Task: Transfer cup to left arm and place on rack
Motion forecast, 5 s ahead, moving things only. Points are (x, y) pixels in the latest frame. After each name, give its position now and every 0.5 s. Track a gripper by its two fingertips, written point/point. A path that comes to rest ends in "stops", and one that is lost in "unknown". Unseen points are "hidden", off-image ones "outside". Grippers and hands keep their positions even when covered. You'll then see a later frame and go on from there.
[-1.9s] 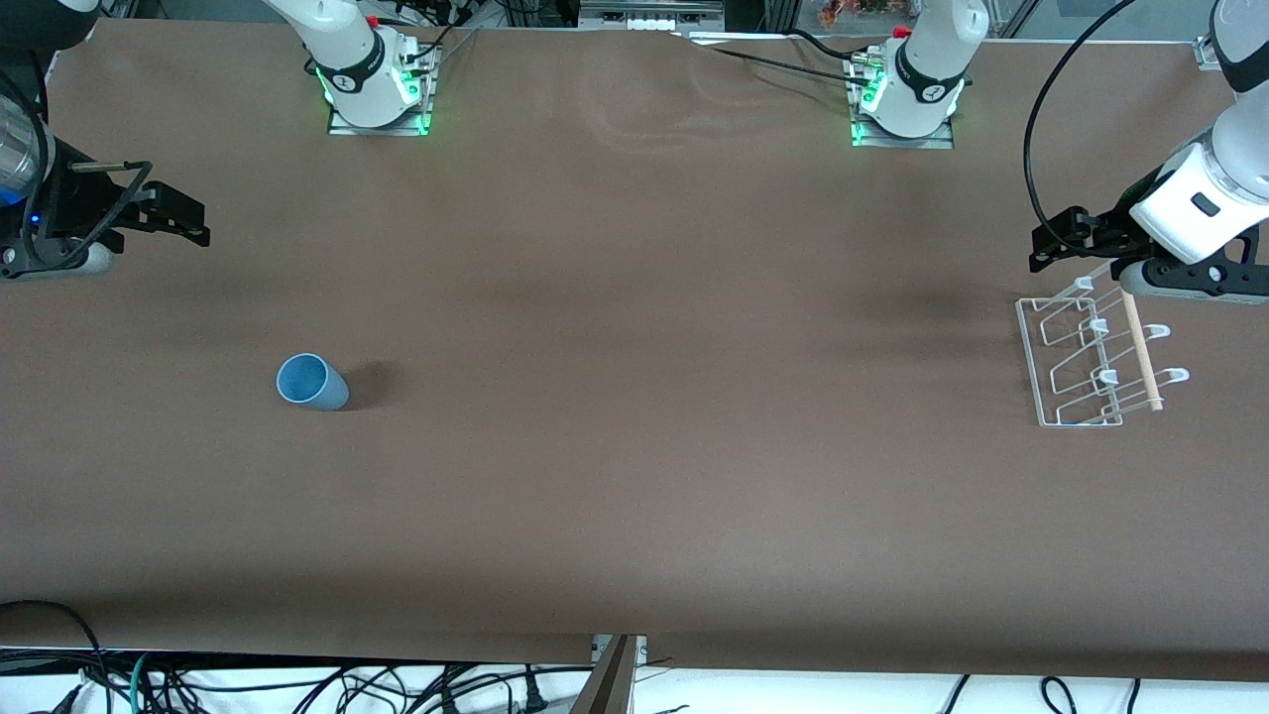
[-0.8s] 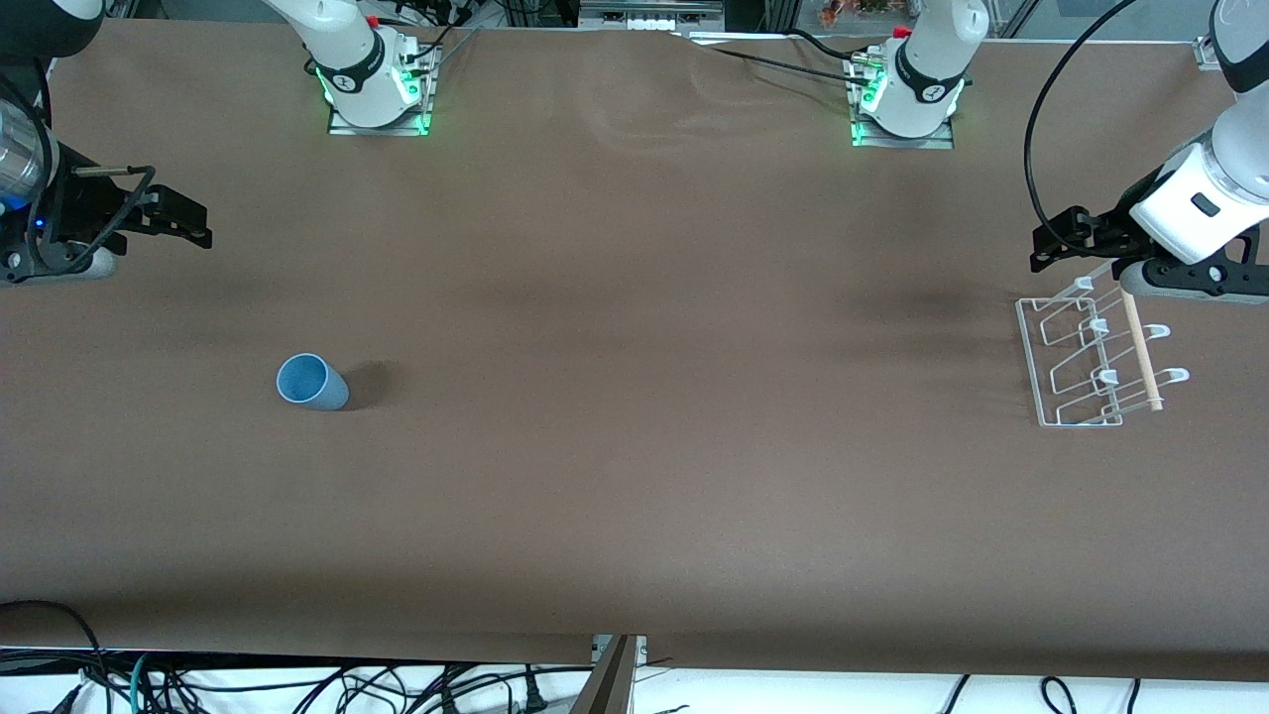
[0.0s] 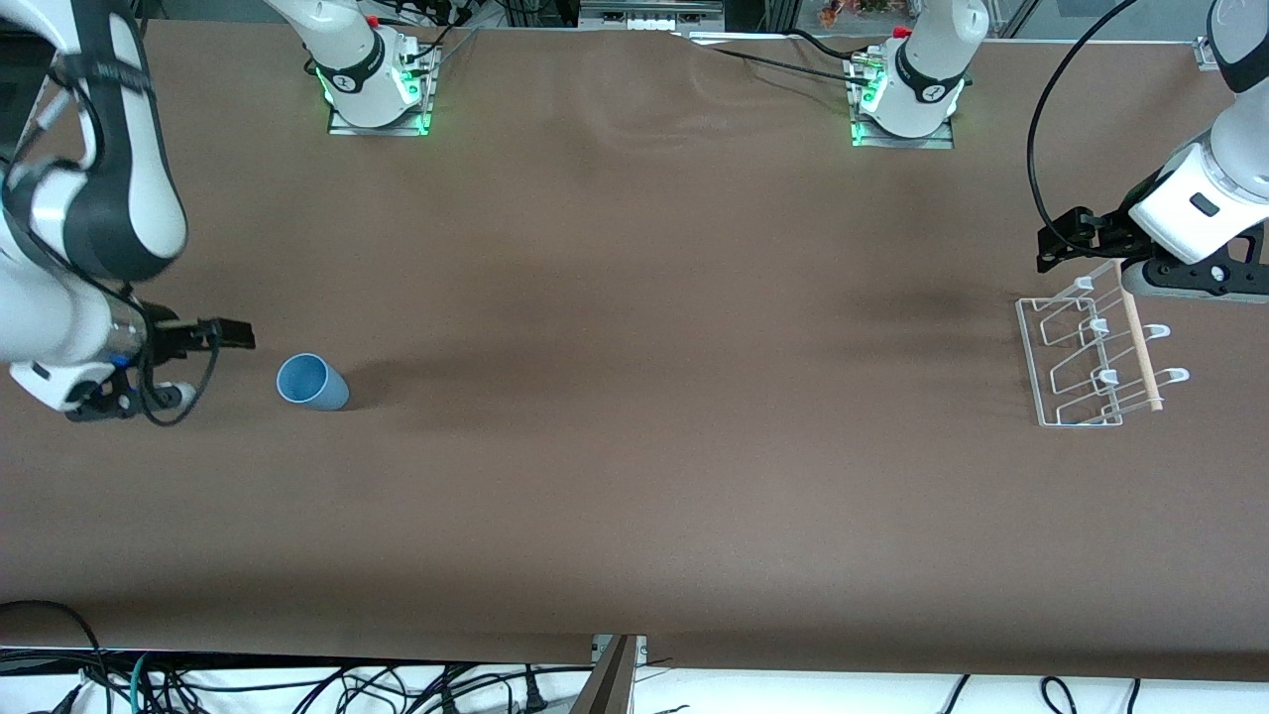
blue cup: (311, 383) (311, 383) (311, 383) (313, 383) (337, 384) (423, 386) (543, 365) (644, 336) (693, 323) (735, 310) (759, 303)
robot's left gripper: (1041, 265)/(1117, 271) (1034, 264)/(1111, 271) (1022, 262)/(1099, 271) (1013, 261)/(1090, 271) (1011, 260)/(1088, 271) (1008, 257)/(1085, 268) (932, 248)/(996, 269) (883, 246)/(926, 296) (827, 249)/(852, 314) (807, 273)/(823, 343) (772, 277)/(781, 346)
robot's right gripper: (187, 353)/(249, 344) (228, 385)/(284, 376) (248, 379)/(301, 370) (279, 383)/(303, 379) (307, 384)/(310, 384) (397, 384)/(400, 385) (521, 353)/(524, 355) (629, 320)/(631, 322) (677, 303)/(679, 305) (724, 290)/(726, 292) (744, 287)/(746, 289)

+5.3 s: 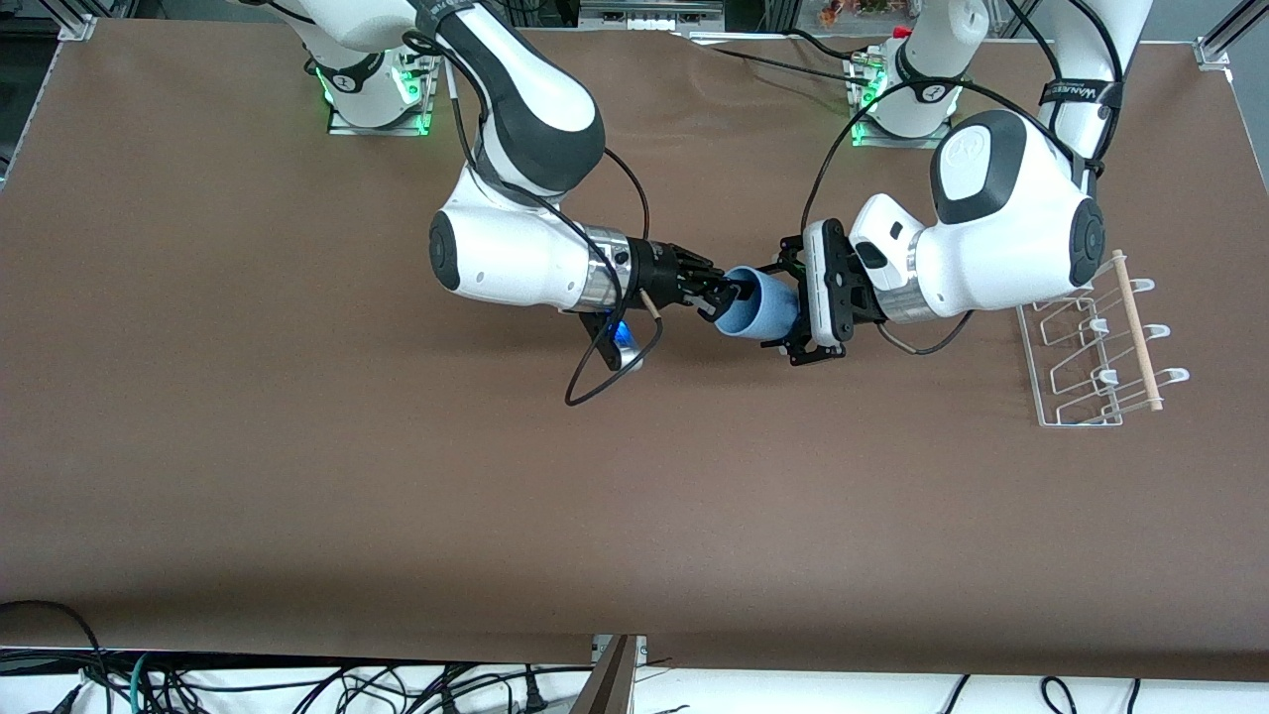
blue cup: (757, 303) (757, 301) (793, 304) (830, 306) (853, 307) hidden (1095, 311) (1142, 328) (1149, 344) (1145, 351) (1135, 361)
robot's left gripper: (760, 274)/(765, 341) (756, 285)/(760, 335) (760, 279)/(762, 329) (817, 282)/(819, 332) (890, 293)/(893, 340) (994, 290)/(1003, 336) (1073, 287)/(1093, 330) (1146, 305)/(1171, 348) (1152, 323)/(1175, 364) (1151, 328)/(1173, 369) (1157, 339)/(1178, 379)
robot's right gripper: (747, 287)/(749, 290) (739, 291)/(752, 307) (620, 316)/(653, 360) (413, 357)/(442, 401) (284, 372)/(318, 414) (221, 312)/(277, 332) (182, 286)/(252, 294) (171, 278)/(242, 283) (165, 278)/(237, 282) (160, 256)/(236, 257) (159, 254)/(235, 255)

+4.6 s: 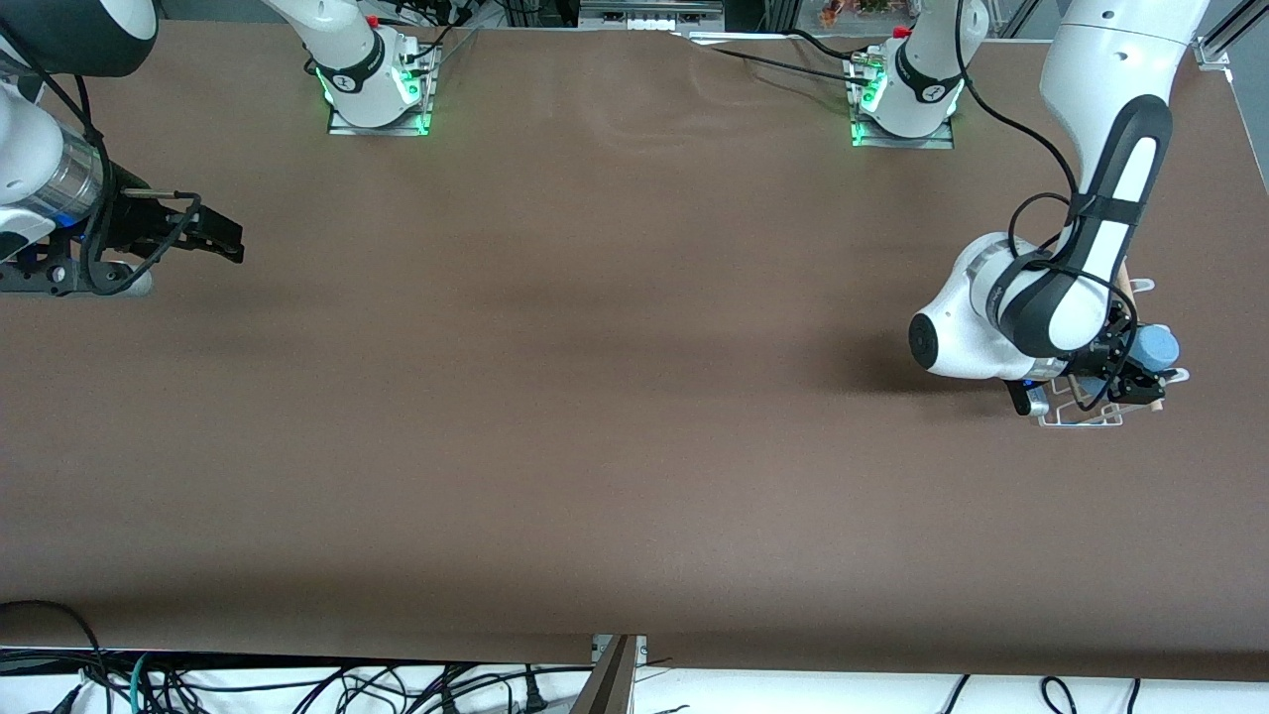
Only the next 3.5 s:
blue cup: (1144, 353) (1132, 364) (1102, 376) (1082, 383) hidden hidden hidden (1081, 383)
robot's left gripper: (1152, 332)/(1173, 373) (1150, 341)/(1169, 382) (1140, 346)/(1159, 396) (1136, 341)/(1163, 395) (1090, 327)/(1144, 372) (1023, 336)/(1093, 360) (988, 326)/(1064, 346) (983, 292)/(1060, 297)

